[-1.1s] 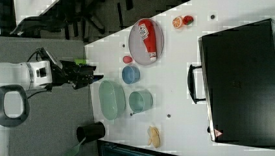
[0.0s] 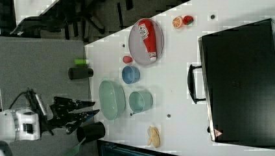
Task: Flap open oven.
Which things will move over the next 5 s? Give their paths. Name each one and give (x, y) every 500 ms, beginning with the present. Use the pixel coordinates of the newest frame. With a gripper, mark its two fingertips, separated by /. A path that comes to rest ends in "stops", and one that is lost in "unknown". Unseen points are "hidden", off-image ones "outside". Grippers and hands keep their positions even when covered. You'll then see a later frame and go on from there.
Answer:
black robot gripper: (95, 103)/(100, 110) (112, 100)/(116, 104) (131, 96)/(134, 98) (155, 94)/(158, 94) (179, 91)/(182, 90) (195, 88)/(197, 87) (194, 86)/(196, 85) (194, 84)/(196, 83) (193, 83)/(194, 82) (189, 85)/(188, 84) (184, 85)/(183, 85)

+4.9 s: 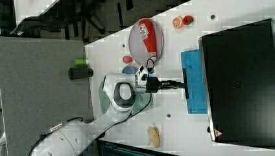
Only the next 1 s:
black robot gripper: (186, 86)/(184, 85) (180, 83)/(178, 83) (174, 81)/(172, 81)

